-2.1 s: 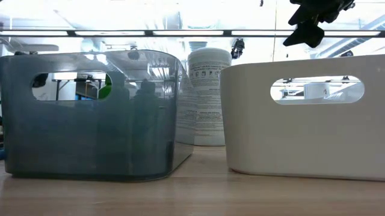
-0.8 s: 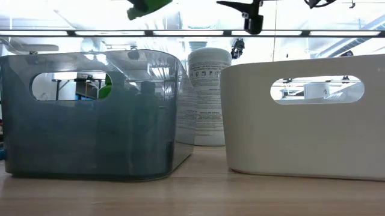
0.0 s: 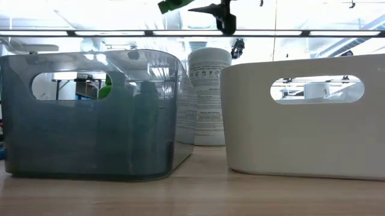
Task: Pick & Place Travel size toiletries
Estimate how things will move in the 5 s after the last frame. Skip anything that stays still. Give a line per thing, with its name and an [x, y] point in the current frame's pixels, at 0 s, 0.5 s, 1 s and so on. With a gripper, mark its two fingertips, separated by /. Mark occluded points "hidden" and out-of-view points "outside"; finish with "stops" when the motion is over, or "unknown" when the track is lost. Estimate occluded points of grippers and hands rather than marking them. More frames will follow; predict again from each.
robot's left gripper: [172, 1]/[174, 0] outside outside outside outside outside outside outside outside outside outside
robot's right gripper: outside/[185, 16] outside/[183, 15] outside/[182, 11] outside/[190, 7] outside outside outside outside outside outside outside

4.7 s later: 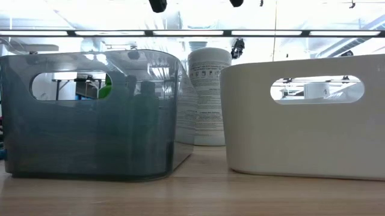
green Pert shampoo bottle: hidden hidden hidden hidden [102, 32] [92, 50] [85, 76] [80, 95] [80, 101] [79, 107] [79, 110]
robot's left gripper: outside outside outside outside [104, 21]/[90, 6] [92, 31]/[77, 15] [93, 55]/[79, 45] [87, 73]/[71, 64] [87, 79]/[64, 67] [108, 31]/[85, 2] outside
robot's right gripper: outside outside outside outside/[275, 8] outside/[278, 14] [283, 3]/[283, 19] [284, 9]/[284, 25] [285, 14]/[285, 28] stops

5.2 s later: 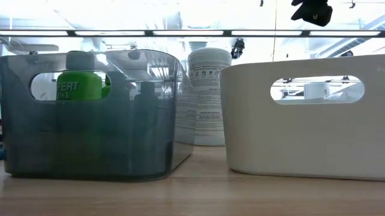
robot's left gripper: outside outside [94, 34]/[96, 19] [32, 76]/[29, 56] [13, 87]/[32, 65] outside/[0, 100] outside outside outside outside [10, 87]/[11, 87]
robot's right gripper: [286, 14]/[286, 26] outside/[307, 7] outside outside/[311, 2] outside/[311, 2] outside/[324, 6] [309, 18]/[302, 25] [300, 32]/[293, 38] [300, 35]/[292, 43] [298, 40]/[293, 45] [297, 42]/[293, 44]

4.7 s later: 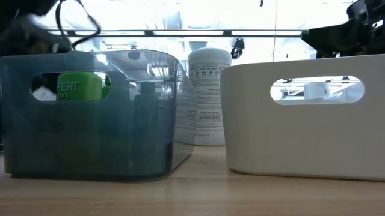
blue packaged toothbrush: hidden hidden hidden hidden hidden hidden hidden hidden [145, 22] [194, 31] [242, 40]
robot's left gripper: [3, 116]/[4, 116] outside/[1, 80] outside outside outside outside [29, 91]/[34, 89] [110, 35]/[113, 31] [148, 17]/[149, 13] [193, 9]/[194, 5] [253, 6]/[255, 2]
robot's right gripper: [297, 41]/[293, 45] [296, 43]/[294, 45] [296, 47]/[294, 48] [297, 46]/[293, 49] [297, 45]/[292, 50] [298, 47]/[291, 53] [299, 47]/[291, 53] [298, 47]/[291, 53] [297, 48]/[292, 52] stops

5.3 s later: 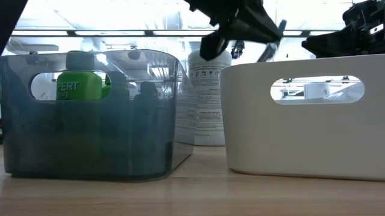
blue packaged toothbrush: [271, 46] [280, 69] [289, 92] hidden hidden hidden hidden hidden hidden hidden hidden
robot's left gripper: [264, 26]/[267, 22] [269, 51]/[271, 47] [266, 55]/[271, 48] [261, 42]/[266, 32] [218, 10]/[222, 3] [170, 5]/outside [121, 19]/[121, 13] [84, 62]/[84, 55] [54, 102]/[57, 95] [61, 128]/[67, 123] [62, 141]/[75, 132]

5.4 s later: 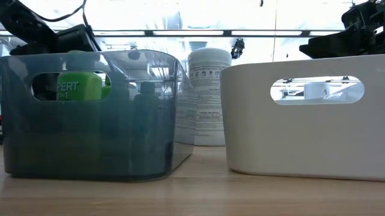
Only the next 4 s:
small dark toiletry tube: hidden hidden hidden hidden [132, 77] [143, 73] [148, 75] [150, 93] hidden
robot's left gripper: [62, 146]/[72, 140] [61, 152]/[66, 150] [65, 147]/[65, 147] [99, 105]/[99, 105] [127, 67]/[127, 67] [142, 57]/[142, 57] [146, 61]/[146, 61] [150, 79]/[150, 79] [160, 91]/[160, 91]

